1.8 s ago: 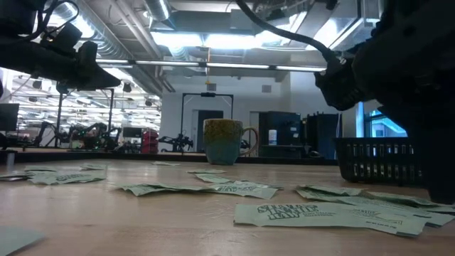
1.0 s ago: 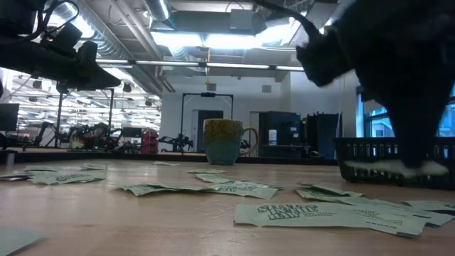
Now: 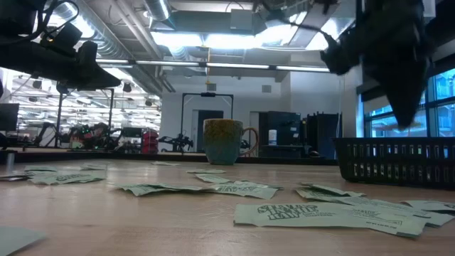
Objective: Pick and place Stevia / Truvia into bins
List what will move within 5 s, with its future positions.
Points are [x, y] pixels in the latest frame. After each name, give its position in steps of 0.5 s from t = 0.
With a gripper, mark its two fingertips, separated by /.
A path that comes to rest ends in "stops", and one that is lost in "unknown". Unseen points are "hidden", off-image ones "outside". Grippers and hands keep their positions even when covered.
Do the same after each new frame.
green Stevia packet: [433, 206] [433, 206] [433, 206] [433, 206] [433, 206] [433, 206] [430, 192] [426, 168] [421, 144] [392, 78] [394, 144]
robot's right gripper: [408, 139]/[408, 139] [418, 154]/[418, 154] [405, 139]/[409, 138] [378, 87]/[379, 94] outside outside outside outside [449, 159]/[449, 159] [408, 89]/[408, 89] [401, 152]/[401, 152]

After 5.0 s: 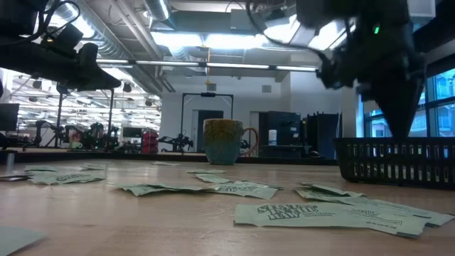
green Stevia packet: [332, 190] [332, 190] [332, 190] [332, 190] [332, 190] [332, 190] [332, 192] [332, 192] [332, 191] [334, 176] [343, 110]
robot's right gripper: [401, 152]/[401, 152] [398, 163]/[401, 161] [347, 105]/[351, 108] [294, 111]/[294, 113] [338, 164]/[335, 164] [333, 165]/[335, 167] [339, 206]/[349, 204] [345, 219]/[356, 215] [352, 219]/[358, 217] [351, 197]/[351, 197] [368, 108]/[369, 108]

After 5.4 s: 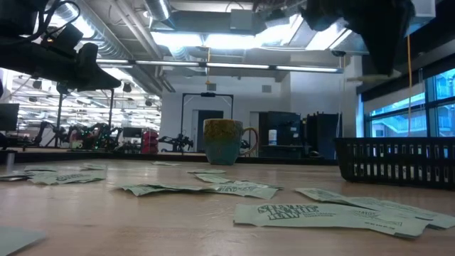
green Stevia packet: [373, 77] [394, 134] hidden hidden hidden hidden hidden hidden hidden hidden hidden
green Stevia packet: [402, 210] [402, 210] [402, 210] [402, 210] [402, 210] [402, 210] [404, 208] [408, 205] [410, 202] [412, 205] [412, 206]
green Stevia packet: [338, 197] [338, 197] [338, 197] [338, 197] [338, 197] [338, 197] [341, 197] [343, 197] [346, 197] [350, 197] [352, 196]
robot's right gripper: [392, 87]/[392, 87] [408, 148]/[408, 148] [405, 157]/[407, 155] [342, 110]/[343, 115] [362, 126]/[359, 130] [377, 182]/[373, 185] [372, 177]/[366, 183] [389, 228]/[380, 224] [409, 243]/[408, 242] [411, 217]/[411, 217] [387, 127]/[387, 127]

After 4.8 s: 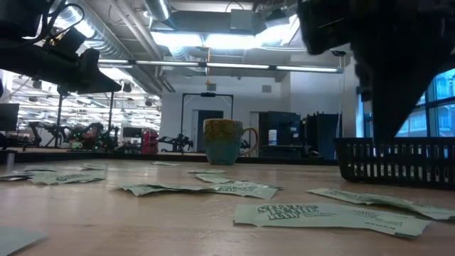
green Stevia packet: [412, 206] [412, 206] [412, 206] [412, 206] [412, 206] [412, 206] [412, 206] [418, 205] [380, 151] [370, 58] [411, 137]
robot's right gripper: [383, 152]/[383, 152] [368, 124]/[367, 128] outside outside outside outside/[454, 241] outside outside [406, 163]/[406, 163] [391, 72]/[391, 72] [436, 146]/[436, 146]

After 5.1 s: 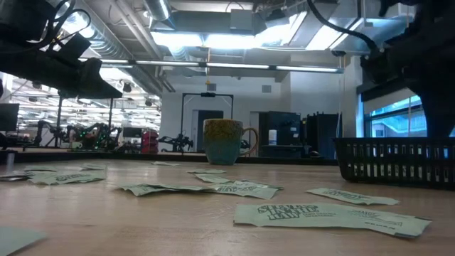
green Stevia packet: [352, 196] [352, 196] [352, 196] [352, 196] [352, 196] [352, 196] [350, 192] [359, 156] [377, 100] hidden hidden
robot's right gripper: [441, 152]/[441, 152] [440, 153]/[441, 154] [420, 132]/[420, 133] [336, 86]/[332, 90] [327, 168]/[321, 166] [327, 178]/[319, 176] [339, 218]/[331, 214] [337, 199]/[337, 199] [367, 104]/[367, 104] [393, 158]/[393, 158] [402, 163]/[400, 162]

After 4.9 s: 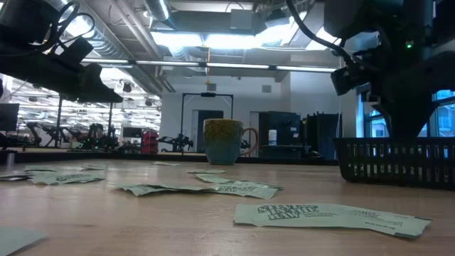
green Stevia packet: [373, 219] [373, 219] [373, 219] [373, 219] [375, 217] [352, 212] [342, 211] [356, 207] [360, 154] [366, 64] [386, 112]
green Stevia packet: [302, 215] [302, 215] [302, 215] [302, 215] [301, 214] [296, 213] [298, 211] [304, 215] [310, 219] stops
robot's right gripper: [400, 164]/[399, 164] [361, 110]/[355, 113] [361, 95]/[345, 99] [385, 170]/[360, 169] outside/[428, 249] [421, 240]/[390, 225] [407, 250]/[378, 233] outside [399, 152]/[399, 151] [397, 56]/[397, 56] [405, 120]/[405, 120]

